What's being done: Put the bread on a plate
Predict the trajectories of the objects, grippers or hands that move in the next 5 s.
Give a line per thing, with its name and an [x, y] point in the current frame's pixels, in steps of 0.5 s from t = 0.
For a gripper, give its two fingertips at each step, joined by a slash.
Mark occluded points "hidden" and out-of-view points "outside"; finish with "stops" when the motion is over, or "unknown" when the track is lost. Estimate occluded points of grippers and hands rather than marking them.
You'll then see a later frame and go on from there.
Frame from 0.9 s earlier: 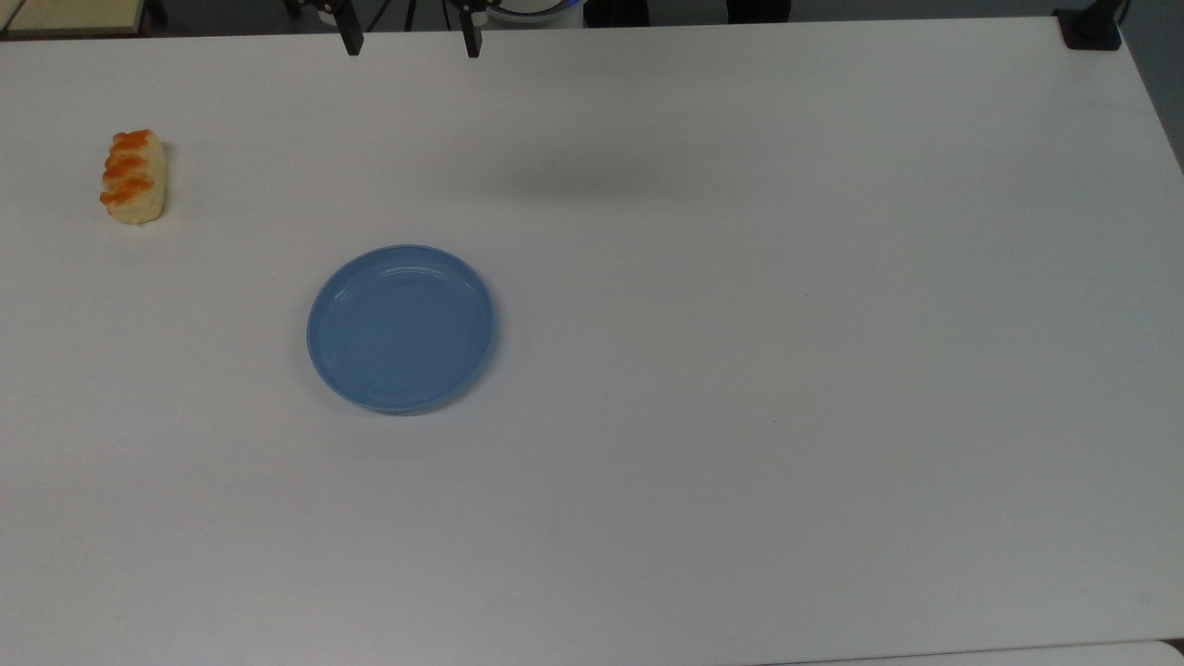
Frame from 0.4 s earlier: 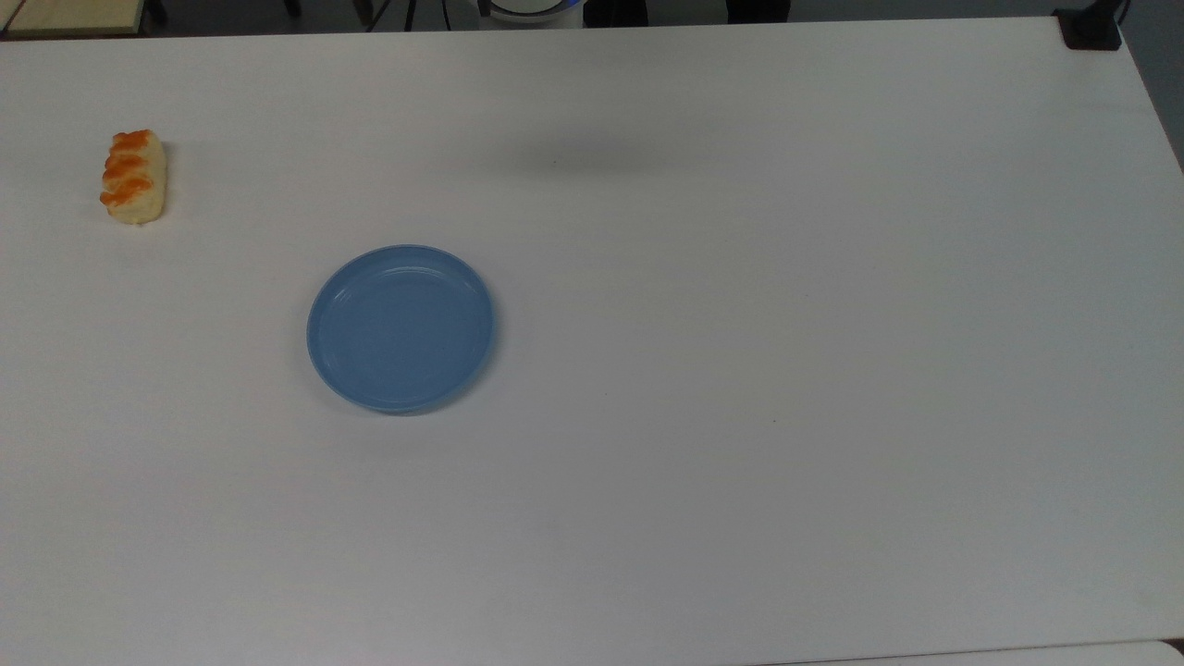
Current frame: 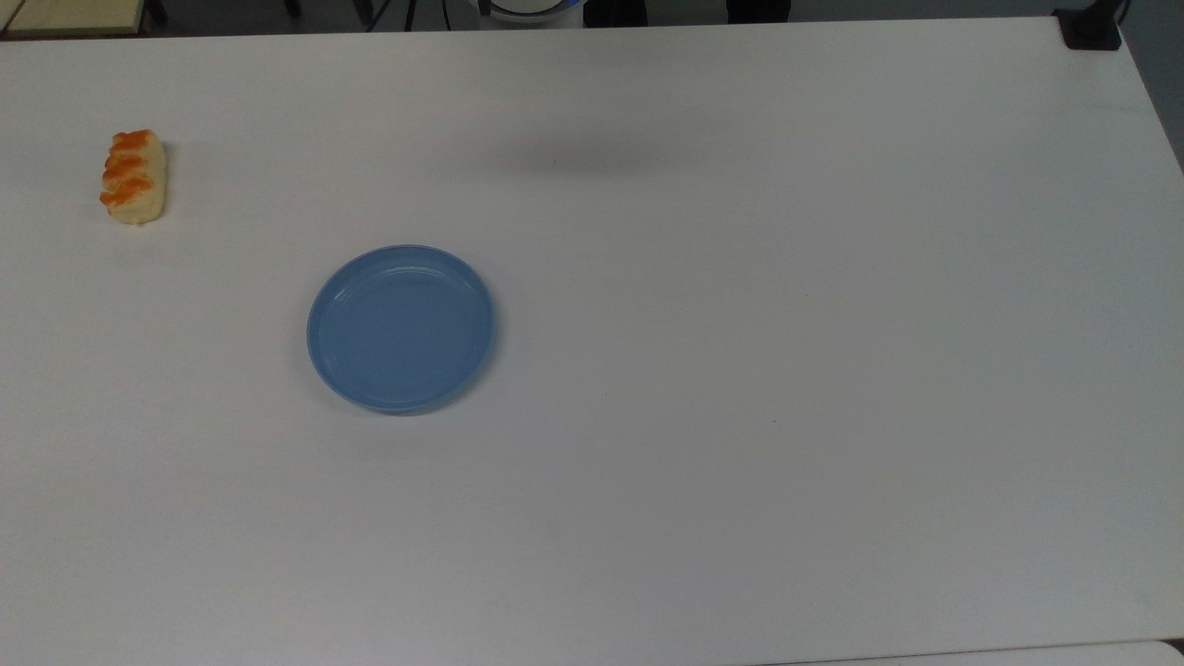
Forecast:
gripper: [370, 17]/[479, 8] [359, 14]/[467, 8] [355, 15]/[464, 7] outside outside [36, 64]/[125, 70] [74, 127]/[154, 134] [85, 149]/[162, 157] [85, 158]/[161, 168] [114, 173]/[146, 176] [130, 184]/[147, 185]

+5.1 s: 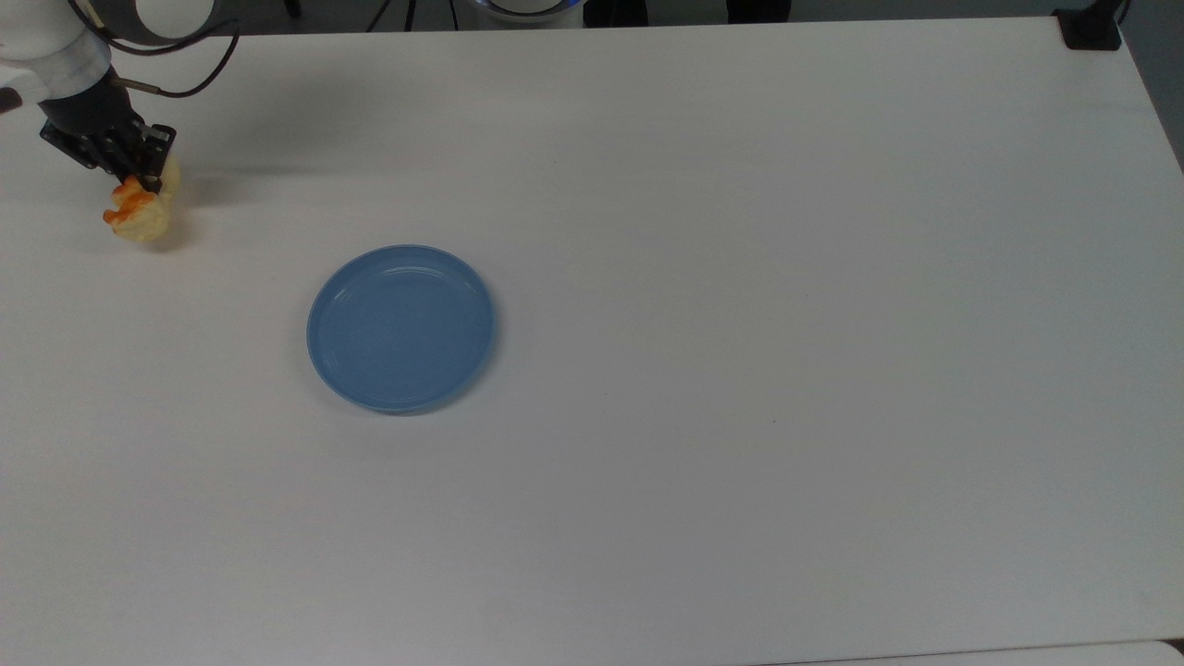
toasted bread roll: [144, 194] [195, 179] [319, 191] [378, 276] [397, 316] [403, 325] stops
gripper: [136, 189]/[153, 191] [183, 170]/[201, 172] [312, 181]/[331, 184] [372, 259]/[391, 262] [390, 300]/[407, 304] [394, 313]/[420, 319] [365, 302]/[439, 320] [305, 155]/[397, 172] outside/[391, 4] [327, 8]/[439, 5] [323, 10]/[433, 7]

